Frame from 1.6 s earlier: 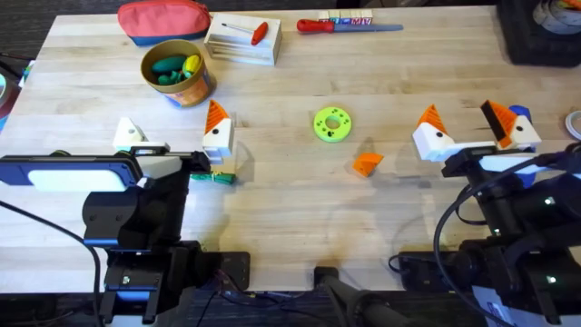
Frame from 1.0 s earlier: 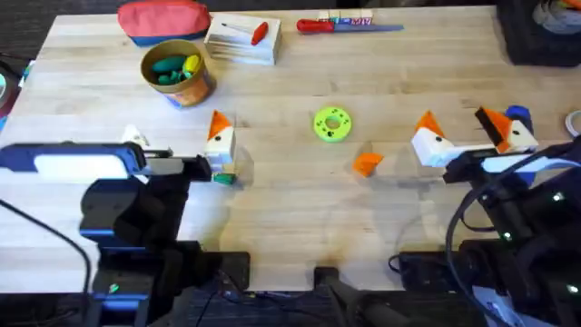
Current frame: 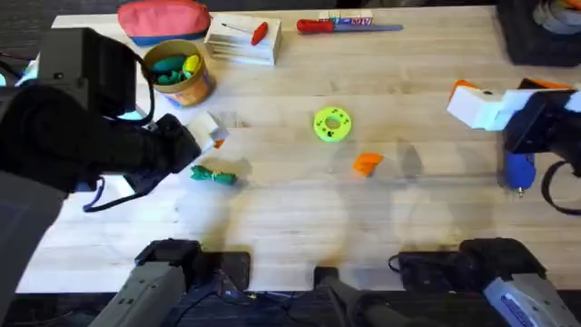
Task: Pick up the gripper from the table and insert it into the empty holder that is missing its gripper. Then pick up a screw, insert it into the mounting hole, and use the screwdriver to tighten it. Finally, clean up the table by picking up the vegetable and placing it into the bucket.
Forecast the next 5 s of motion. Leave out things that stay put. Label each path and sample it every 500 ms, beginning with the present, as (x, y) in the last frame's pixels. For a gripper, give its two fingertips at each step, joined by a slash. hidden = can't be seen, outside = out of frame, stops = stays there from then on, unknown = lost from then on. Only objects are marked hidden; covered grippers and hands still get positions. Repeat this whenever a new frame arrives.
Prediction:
robot's left gripper: (180, 175)/(217, 143) (234, 109)/(275, 100) (297, 58)/(342, 86) (314, 70)/(352, 107) (304, 140)/(333, 185) (304, 146)/(332, 195) (304, 146)/(332, 195) (313, 157)/(336, 211) (320, 172)/(339, 227) stops
robot's right gripper: (461, 86)/(520, 84) (459, 90)/(518, 89) (458, 93)/(517, 91) (458, 93)/(517, 91) (458, 93)/(517, 91) (458, 93)/(517, 91) (458, 93)/(517, 91) (458, 92)/(513, 97) (386, 163)/(424, 143) (358, 178)/(389, 150) (374, 164)/(374, 164)

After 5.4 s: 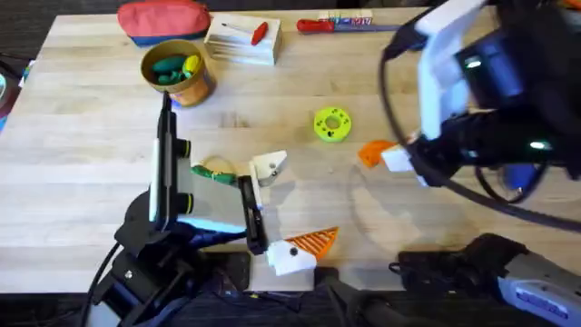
orange gripper finger: (373, 153) (352, 136) (311, 168) (303, 167) (294, 166) (284, 160) (278, 157) (278, 158) (284, 165) stops
robot's left gripper: (320, 172)/(339, 227) (320, 172)/(339, 227) (320, 171)/(339, 226) (319, 170)/(339, 225) (315, 163)/(337, 215) (312, 160)/(337, 210) (309, 158)/(335, 204) (309, 157)/(335, 203) (314, 164)/(337, 213) (318, 169)/(339, 221) (318, 169)/(339, 221)
robot's right gripper: (388, 153)/(388, 153) (369, 141)/(369, 141) (334, 176)/(334, 176) (330, 172)/(330, 172) (313, 170)/(313, 170) (297, 166)/(297, 166) (288, 159)/(288, 159) (288, 159)/(288, 160) (286, 164)/(290, 171) (285, 158)/(290, 168) (322, 104)/(326, 126)

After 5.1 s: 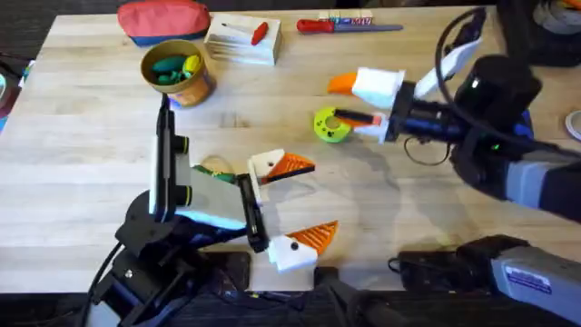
robot's right gripper: (330, 89)/(335, 112) (338, 92)/(368, 96) (322, 128)/(355, 110) (322, 140)/(337, 130) (327, 132)/(336, 127) (325, 134)/(333, 128) (329, 134)/(331, 132) (332, 130)/(332, 130) (347, 116)/(347, 116) (331, 110)/(331, 110) (295, 141)/(295, 141)

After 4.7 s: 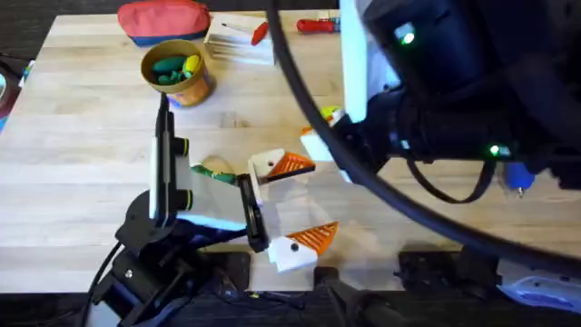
robot's right gripper: (313, 131)/(313, 131) (290, 144)/(290, 144) (277, 152)/(277, 152) (271, 158)/(271, 158) (269, 160)/(269, 160) (270, 161)/(270, 161) (272, 161)/(272, 161) (271, 161)/(271, 161) (267, 162)/(278, 153) (254, 167)/(301, 130) (336, 167)/(383, 125)

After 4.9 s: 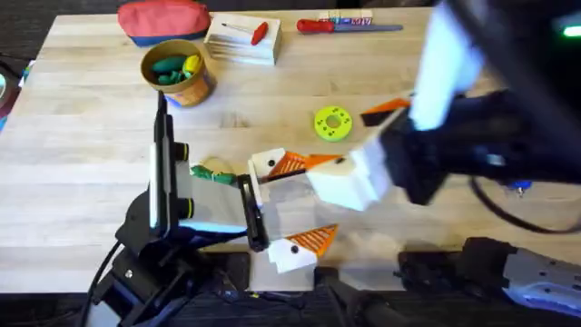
orange gripper finger: (287, 165) (293, 180) (298, 192) stops
small black screw: (271, 163) (275, 178) (279, 191) stops
robot's left gripper: (319, 169)/(338, 224) (322, 178)/(334, 213) (328, 194)/(328, 194) stops
robot's right gripper: (314, 161)/(361, 122) (391, 196)/(432, 144) (392, 204)/(431, 151) (417, 149)/(474, 122) (472, 105)/(534, 116) (506, 116)/(562, 132) (506, 124)/(561, 128) (490, 139)/(535, 143) (491, 132)/(535, 137) (495, 129)/(530, 134) (507, 131)/(520, 134)

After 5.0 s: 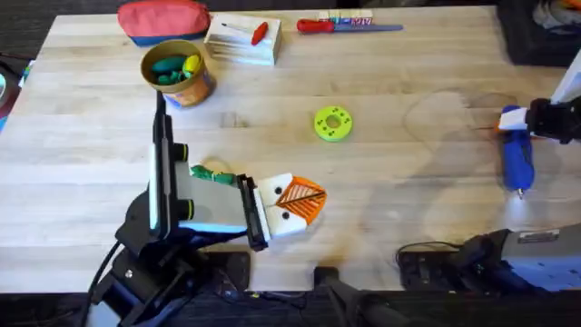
blue electric screwdriver: (517, 149) (538, 133) (557, 114) (559, 73) (519, 20) (434, 46) (350, 71) (304, 86) (283, 92) (271, 98) (269, 100)
robot's right gripper: (507, 131)/(520, 134) (513, 137)/(513, 137) outside outside outside outside (356, 29)/(356, 29) (268, 48)/(268, 48) (253, 71)/(253, 71) (252, 73)/(252, 73) (253, 81)/(253, 81)

